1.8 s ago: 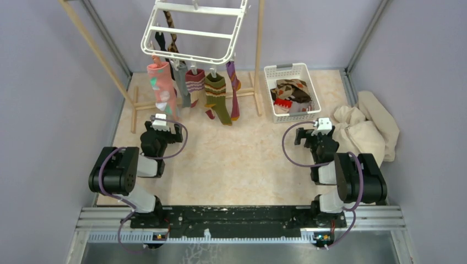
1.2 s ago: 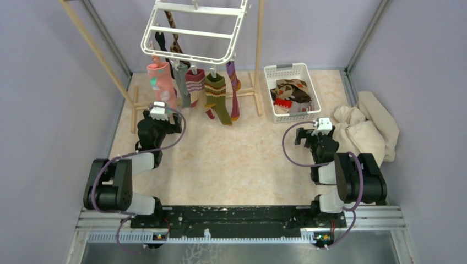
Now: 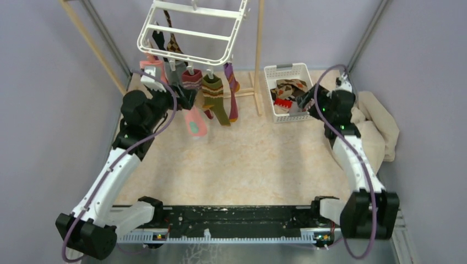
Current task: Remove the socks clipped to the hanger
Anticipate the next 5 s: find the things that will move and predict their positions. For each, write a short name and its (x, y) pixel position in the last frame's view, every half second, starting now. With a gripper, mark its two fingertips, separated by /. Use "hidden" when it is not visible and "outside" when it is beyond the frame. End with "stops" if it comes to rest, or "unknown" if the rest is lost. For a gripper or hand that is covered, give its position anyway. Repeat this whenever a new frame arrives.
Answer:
white plastic basket: (291, 93) (291, 93) (291, 93) (291, 93) (286, 95) (283, 102) (286, 105) (287, 113) (264, 141) (244, 159) (240, 162)
wooden stand: (171, 67) (171, 67) (171, 67) (171, 67) (171, 67) (151, 68) (147, 69) stops
white clip hanger: (193, 27) (196, 26) (195, 26) (195, 26) (195, 26) (179, 32) (177, 34) stops
purple and maroon striped sock: (232, 90) (240, 88) (230, 91) (237, 87) (232, 90) (219, 100) (214, 99) (209, 98) (198, 103) (201, 102) (196, 105)
olive green striped sock: (215, 98) (224, 96) (213, 96) (219, 96) (216, 96) (200, 106) (196, 107) (192, 107) (185, 115) (186, 113) (181, 116)
pink patterned sock: (178, 100) (159, 82) (162, 85) (163, 87) (161, 87) (144, 90) (137, 89) (135, 88) stops
robot's left gripper: (177, 86)/(197, 88) (173, 93)/(192, 93) (170, 110)/(189, 107) (170, 112)/(188, 110) (171, 113)/(189, 110) (172, 114)/(191, 112) (174, 114)/(192, 112) (174, 111)/(193, 110) stops
robot's right gripper: (297, 98)/(312, 107) (299, 94)/(315, 104) (295, 102)/(311, 113) (293, 111)/(308, 122) (296, 116)/(304, 121) (307, 116)/(308, 117) (320, 120)/(322, 121) (321, 124)/(323, 125) (299, 142)/(301, 143) (273, 157)/(275, 157) (262, 131)/(279, 132)

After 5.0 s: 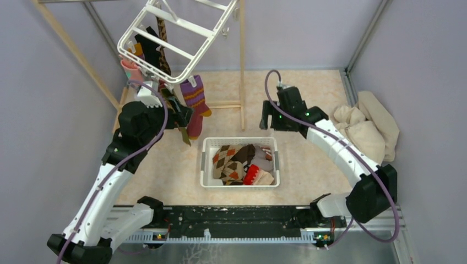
wooden stand: (147, 69) (147, 69) (147, 69) (147, 69) (148, 69) (169, 67) (187, 67) (196, 66) stops
white clip hanger: (177, 36) (177, 36) (177, 36) (177, 34) (179, 34) (195, 32) (213, 30) (220, 29) stops
purple and maroon striped sock: (196, 105) (200, 102) (198, 103) (204, 100) (203, 98) (223, 95) (236, 90) (257, 87) (256, 88) (250, 90) (243, 93)
olive green striped sock: (180, 117) (183, 113) (182, 114) (187, 110) (187, 109) (203, 104) (217, 101) (237, 99) (237, 100) (231, 101) (225, 103)
pink patterned sock: (136, 85) (136, 85) (136, 85) (137, 85) (138, 84) (152, 80) (165, 76) (173, 77) (175, 80) (177, 84) (176, 85)
robot's left gripper: (174, 110)/(193, 109) (175, 106)/(195, 107) (178, 105)/(196, 107) (179, 103)/(197, 106) (179, 103)/(197, 106) (179, 105)/(196, 108) (178, 105)/(196, 108) (181, 104)/(199, 107) (181, 108)/(199, 111) (179, 116)/(196, 119) (181, 118)/(197, 121)
robot's right gripper: (261, 126)/(279, 127) (252, 119)/(260, 118) (238, 118)/(250, 116) (242, 121)/(249, 120) (246, 119)/(247, 119) (259, 113)/(260, 113) (271, 112)/(272, 112) (277, 113)/(292, 117) (280, 101)/(300, 106) (262, 102)/(276, 102) (242, 103)/(253, 98)

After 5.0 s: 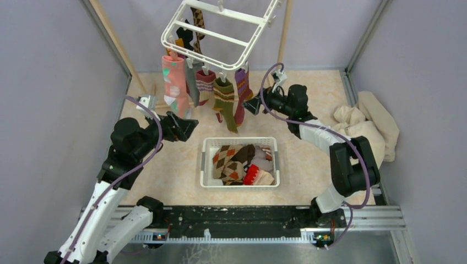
purple and maroon striped sock: (243, 93) (246, 92) (247, 89) (250, 88) (253, 89) (254, 88) (253, 88) (251, 90) (249, 96) (246, 101) (244, 103)
robot's left gripper: (181, 118)/(197, 121) (182, 119)/(198, 121) (183, 119)/(199, 122) (184, 119)/(200, 122) (187, 120)/(202, 123) (192, 121)/(206, 127) (196, 121)/(208, 129) (205, 121)/(214, 128) (223, 122)/(231, 132) (230, 121)/(240, 132) (240, 125)/(244, 131)
robot's right gripper: (242, 103)/(253, 98) (239, 97)/(248, 91) (241, 96)/(245, 95) (245, 96)/(245, 96) (246, 91)/(246, 91) (248, 92)/(248, 92) (248, 88)/(248, 88) (249, 88)/(249, 88) (248, 96)/(248, 96) (242, 105)/(242, 105) (238, 111)/(237, 111)

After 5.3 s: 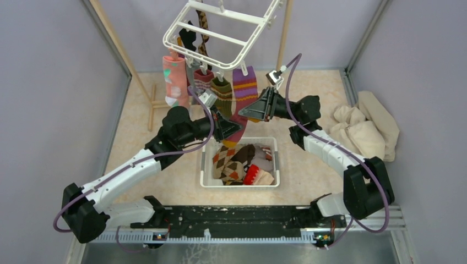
purple and maroon striped sock: (243, 104) (234, 99) (222, 96) (216, 95) (213, 93) (213, 93) (212, 93) (212, 93) (212, 93) (211, 93) (209, 100)
robot's left gripper: (243, 126)/(243, 126) (229, 110)/(229, 110) (214, 104)/(214, 104) (204, 98)/(204, 98) (202, 96)/(202, 96) (200, 96)/(200, 96) (200, 96)/(200, 96) (200, 96)/(201, 96) (201, 96)/(201, 96) stops
robot's right gripper: (237, 112)/(236, 112) (243, 103)/(246, 101) (254, 95)/(262, 90) (254, 79)/(264, 71) (245, 71)/(254, 63) (242, 67)/(249, 58) (237, 66)/(244, 57) (236, 64)/(243, 56) (236, 61)/(240, 55) (235, 61)/(237, 58) (235, 61)/(236, 58)

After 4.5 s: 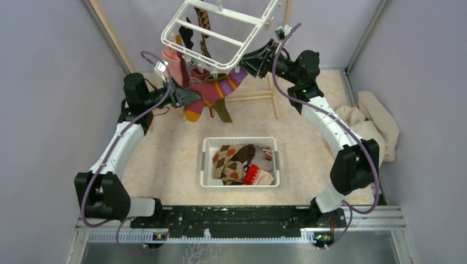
purple and maroon striped sock: (212, 93) (210, 100) (199, 111) (194, 122) (207, 134) (217, 148) (218, 156) (219, 157) stops
robot's left gripper: (201, 96)/(201, 96) (200, 100)/(201, 100) (199, 109)/(199, 109) (203, 112)/(203, 112) (219, 127)/(219, 127) (222, 143)/(223, 143) (220, 152)/(226, 151) (213, 159)/(225, 158) (203, 152)/(215, 155) (198, 161)/(210, 164) (196, 160)/(209, 161)
robot's right gripper: (235, 61)/(237, 58) (235, 61)/(236, 58) (235, 61)/(236, 59) (237, 82)/(249, 75) (251, 111)/(265, 104) (256, 131)/(269, 125) (256, 135)/(269, 129) (258, 146)/(271, 143) (262, 155)/(276, 151) (264, 159)/(278, 158) (250, 132)/(264, 128)

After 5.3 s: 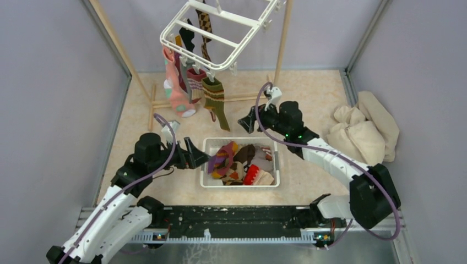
olive green striped sock: (215, 102) (215, 101) (216, 102) (220, 106) (220, 113) (218, 113) (217, 112) (214, 108) (212, 104) (209, 102) (204, 101)
robot's left gripper: (198, 157)/(211, 157) (196, 154)/(210, 155) (195, 154)/(209, 154) (200, 148)/(214, 148) (205, 135)/(217, 137) (205, 131)/(218, 133) (211, 125)/(217, 128) (216, 121)/(216, 121) (214, 112)/(214, 112) (207, 108)/(207, 108) (201, 107)/(201, 107)
robot's right gripper: (238, 120)/(251, 114) (219, 111)/(230, 105) (217, 109)/(218, 108) (221, 110)/(221, 110) (219, 116)/(219, 116) (217, 116)/(217, 116) (217, 116)/(217, 116) (217, 116)/(216, 117) (222, 113)/(227, 113) (230, 119)/(243, 116) (213, 126)/(235, 113)

